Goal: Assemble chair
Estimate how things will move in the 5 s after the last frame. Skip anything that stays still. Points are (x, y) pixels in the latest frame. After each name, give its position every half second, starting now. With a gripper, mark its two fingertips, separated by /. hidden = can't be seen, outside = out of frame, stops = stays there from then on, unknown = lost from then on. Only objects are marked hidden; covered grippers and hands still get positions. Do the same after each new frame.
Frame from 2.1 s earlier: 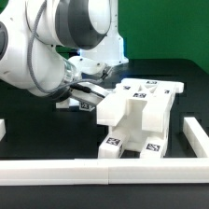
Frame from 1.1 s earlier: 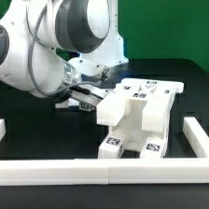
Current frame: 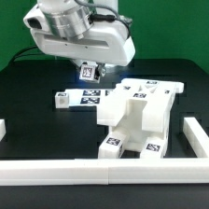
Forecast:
white cube nut with markers: (90, 73) (119, 48) (135, 44) (146, 55) (157, 63) (166, 70) (170, 78) (162, 81) (163, 85) stops
gripper: (87, 72)/(98, 74) (117, 44)/(132, 45) (131, 44)/(147, 44) (140, 54)/(157, 53) (153, 68)/(171, 68) (155, 75)/(173, 75) (161, 81)/(179, 81) (153, 84)/(171, 84) (153, 88)/(171, 88) (145, 88)/(178, 88) (140, 88)/(181, 88)

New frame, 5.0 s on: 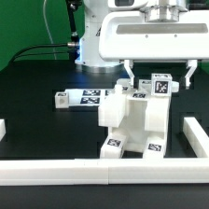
gripper: (140, 88)/(181, 88) (137, 78)/(178, 80) (143, 81)/(184, 82) (154, 81)/(172, 82) (156, 81)/(171, 83) (151, 80)/(174, 84) (141, 81)/(182, 81) (141, 82)/(180, 80) (151, 81)/(169, 81) (152, 80)/(170, 82) (146, 80)/(176, 83)

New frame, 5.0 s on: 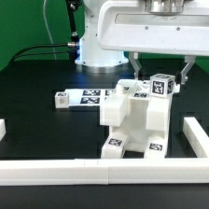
white cube nut with markers: (162, 86) (162, 86) (161, 86) (160, 86) (160, 87) (162, 87) (161, 87) (161, 87) (162, 87) (166, 87) (170, 88)
white chair assembly: (139, 115) (139, 116) (138, 116) (136, 116) (137, 116) (140, 115) (139, 115) (139, 115) (141, 115) (143, 115) (149, 115)
gripper: (146, 80)/(176, 83) (142, 84)/(182, 84) (141, 86)/(178, 84) (149, 85)/(172, 86) (149, 84)/(173, 87) (153, 83)/(173, 88) (146, 82)/(182, 89) (143, 83)/(183, 86) (155, 84)/(172, 86) (161, 84)/(172, 87) (166, 84)/(173, 87)

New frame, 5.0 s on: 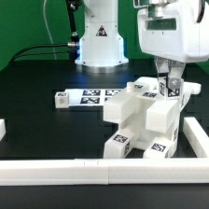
white cube nut with markers: (170, 88) (171, 88) (171, 88) (169, 88) (170, 88) (174, 89) (180, 90) stops
white chair assembly: (149, 115) (148, 115) (148, 115) (147, 114) (150, 114) (156, 115) (162, 115) stops
gripper: (166, 84)/(173, 87) (160, 84)/(189, 91) (154, 85)/(195, 90) (156, 88)/(181, 89) (161, 87)/(178, 90) (166, 88)/(179, 91) (173, 88)/(180, 92) (167, 86)/(183, 93) (156, 86)/(193, 92) (160, 88)/(203, 90) (171, 89)/(190, 90)

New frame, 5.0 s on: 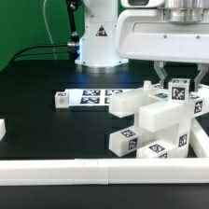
white cube nut with markers: (179, 90) (179, 91) (180, 92) (183, 92) (191, 94) hidden hidden hidden (207, 95) (194, 93) (180, 91)
white chair assembly: (162, 115) (161, 116) (163, 116) (166, 117) (174, 118) (179, 120) (179, 119) (177, 117) (176, 115) (169, 115) (162, 116)
gripper: (171, 89)/(190, 90) (173, 88)/(190, 91) (178, 89)/(186, 94) (183, 89)/(186, 94) (195, 91)/(193, 95) (193, 89)/(193, 97) (172, 94)/(193, 100) (171, 78)/(198, 79) (166, 73)/(191, 74) (156, 78)/(181, 80) (134, 92)/(157, 96)

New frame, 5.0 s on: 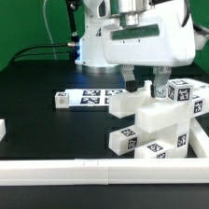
white cube nut with markers: (180, 91) (180, 91) (180, 91) (180, 91) (180, 91) (180, 91) (186, 91) (190, 92) (196, 93) (200, 95) (200, 95)
white chair assembly: (162, 116) (162, 116) (162, 116) (162, 116) (162, 116) (162, 116) (167, 115) (175, 117) (183, 119) (186, 120) (185, 120)
gripper: (134, 92)/(157, 96) (139, 92)/(165, 95) (145, 80)/(189, 81) (147, 81)/(193, 80) (162, 93)/(203, 89) (170, 97)/(203, 95) (178, 96)/(197, 97) (180, 96)/(196, 99) (183, 96)/(193, 100) (187, 96)/(190, 101) (190, 96)/(188, 101)

